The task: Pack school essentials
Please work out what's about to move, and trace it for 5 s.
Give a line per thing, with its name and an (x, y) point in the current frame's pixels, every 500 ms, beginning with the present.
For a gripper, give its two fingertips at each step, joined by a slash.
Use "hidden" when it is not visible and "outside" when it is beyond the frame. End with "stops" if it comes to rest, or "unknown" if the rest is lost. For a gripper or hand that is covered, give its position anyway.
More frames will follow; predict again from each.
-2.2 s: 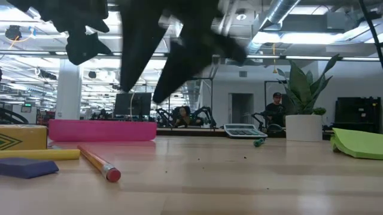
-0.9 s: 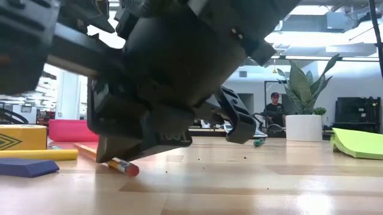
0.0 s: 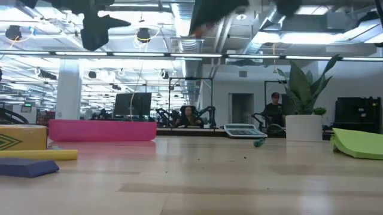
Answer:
orange pencil with red eraser: (203, 29) hidden hidden hidden (133, 29) (128, 54) (121, 87) hidden hidden hidden hidden
robot's left gripper: (130, 24)/outside (156, 13)/outside (165, 3)/outside outside (146, 12)/(146, 11) (115, 73)/(116, 72) (104, 112)/(104, 112) (100, 121)/(100, 121) (104, 108)/(103, 108) outside outside
robot's right gripper: (192, 27)/(192, 27) outside outside outside outside outside outside outside outside outside outside

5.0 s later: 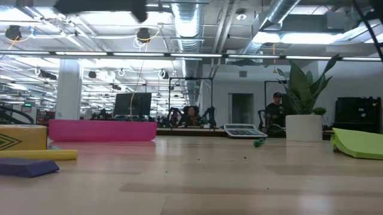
yellow marker: (37, 155) (37, 155) (39, 153) (47, 157) (53, 159) stops
robot's right gripper: outside (18, 134)/(42, 134) (50, 164)/(56, 159) (79, 137)/(80, 137) (128, 26)/(129, 27) outside/(76, 21) outside/(191, 1) outside/(300, 4) (247, 46)/(250, 61) (130, 43)/(153, 69) (61, 112)/(107, 122)

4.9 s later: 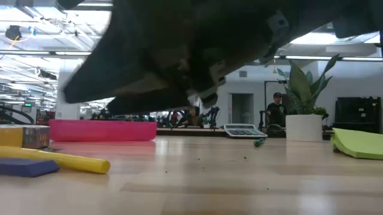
yellow marker: (54, 159) (53, 158) (67, 154) hidden hidden hidden hidden hidden hidden hidden (105, 103)
robot's left gripper: outside outside outside outside outside outside outside outside outside (130, 54)/(131, 53) (108, 102)/(108, 102)
robot's right gripper: (66, 83)/(110, 100) (90, 180)/(128, 174) (127, 195)/(133, 192) (138, 138)/(141, 138) (183, 24)/(186, 25) outside outside outside outside outside outside

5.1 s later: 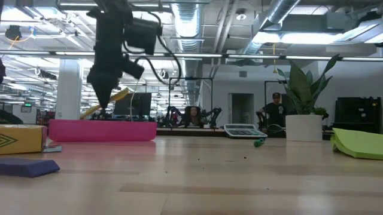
green pen: (259, 142) (259, 142) (259, 142) (259, 142) (259, 142) (259, 142) (259, 142) (259, 142) (259, 142) (257, 142) (248, 114)
robot's left gripper: (104, 107)/(104, 108) (94, 116)/(93, 118) (99, 109)/(98, 112) (104, 74)/(105, 69) (82, 104)/(82, 103) (97, 128)/(97, 128) (100, 134)/(100, 134) (109, 109)/(110, 108) (117, 56)/(122, 42) (115, 50)/(119, 35) (114, 48)/(117, 34)
robot's right gripper: outside outside outside/(267, 6) (242, 70)/(260, 73) (248, 75)/(267, 78) (252, 72)/(270, 76) (253, 71)/(271, 76) (263, 78)/(287, 82) (244, 120)/(268, 119) (250, 154)/(272, 154) (253, 145)/(254, 144)

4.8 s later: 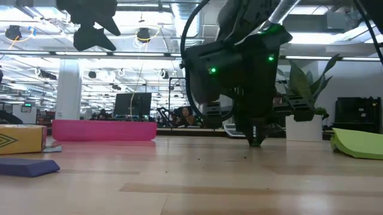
green pen: (255, 143) (238, 70) (225, 13) hidden hidden hidden hidden (164, 7) (132, 67) (107, 94) (107, 75)
robot's left gripper: (114, 49)/(118, 36) (119, 40)/(121, 24) (148, 0)/outside (166, 2)/outside (176, 6)/outside (176, 1)/outside outside outside (139, 63)/(140, 61) (113, 94)/(114, 93) (129, 50)/(129, 49)
robot's right gripper: (258, 153)/(260, 153) (238, 99)/(239, 99) outside outside outside outside outside outside outside outside outside

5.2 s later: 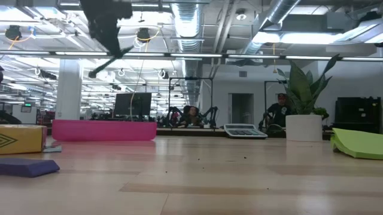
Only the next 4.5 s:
green pen: (111, 62) (93, 110) hidden hidden hidden hidden hidden hidden hidden hidden
robot's left gripper: (119, 59)/(120, 59) (107, 107)/(107, 108) (104, 124)/(103, 126) (109, 117)/(109, 119) (60, 67)/(54, 50) (9, 77)/outside outside (10, 139)/outside outside outside

